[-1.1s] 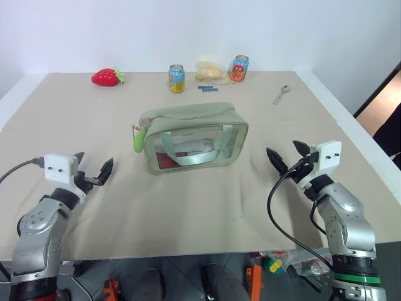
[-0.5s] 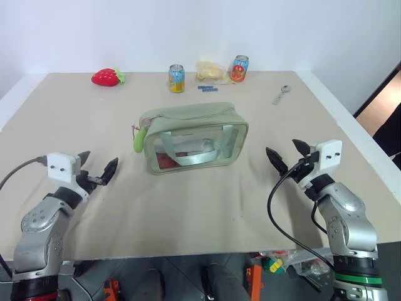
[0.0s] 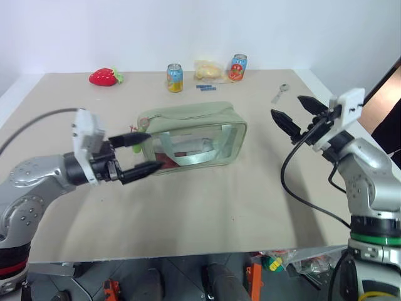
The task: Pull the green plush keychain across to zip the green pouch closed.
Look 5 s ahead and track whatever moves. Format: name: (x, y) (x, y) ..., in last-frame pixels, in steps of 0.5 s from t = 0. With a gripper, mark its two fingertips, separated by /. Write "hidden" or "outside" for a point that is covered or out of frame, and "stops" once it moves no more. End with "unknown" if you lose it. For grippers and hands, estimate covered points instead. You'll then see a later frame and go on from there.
green zip pouch: (192, 137) (191, 137) (190, 136) (196, 140) (200, 144) (204, 147) stops
green plush keychain: (138, 139) (136, 138) (135, 138) (139, 138) (144, 139) (147, 141) (148, 141) (162, 130) (190, 111) (191, 117) (189, 117)
left gripper: (151, 135)/(165, 163) (170, 143)/(181, 171) (170, 144)/(182, 171) (169, 143)/(182, 171) (155, 141)/(169, 164) (139, 140)/(155, 157) (138, 141)/(148, 150) (160, 133)/(162, 135) (191, 113)/(194, 119) (182, 123)/(187, 137) (143, 131)/(156, 149)
right gripper: (271, 110)/(298, 96) (227, 129)/(238, 108) (231, 128)/(238, 120) (238, 135)/(244, 128) (244, 140)/(251, 133) (247, 143)/(254, 137) stops

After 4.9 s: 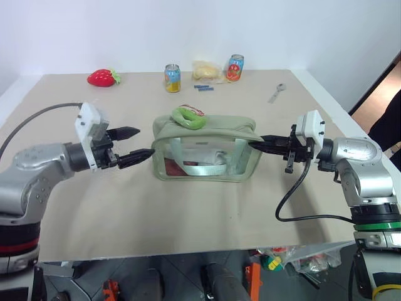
green zip pouch: (206, 148) (206, 148) (208, 148) (210, 149) (212, 149) (215, 148) (223, 144) (223, 142) stops
green plush keychain: (189, 117) (189, 117) (190, 117) (192, 117) (194, 117) (200, 102) (215, 92) (231, 87) (262, 90) (291, 102) (283, 134)
left gripper: (140, 130)/(155, 150) (154, 134)/(159, 142) (160, 136)/(163, 139) (163, 136)/(165, 139) (165, 135)/(167, 139) (168, 133)/(170, 136) (174, 129)/(177, 132) (175, 127)/(177, 129) stops
right gripper: (248, 144)/(256, 137) (248, 144)/(255, 136) (236, 145)/(244, 130) (212, 136)/(216, 122) (193, 127)/(195, 119) (202, 108)/(204, 101) (217, 95)/(220, 89) (231, 88)/(234, 82) (261, 90)/(265, 84) (290, 102)/(293, 97) (280, 133)/(283, 128)

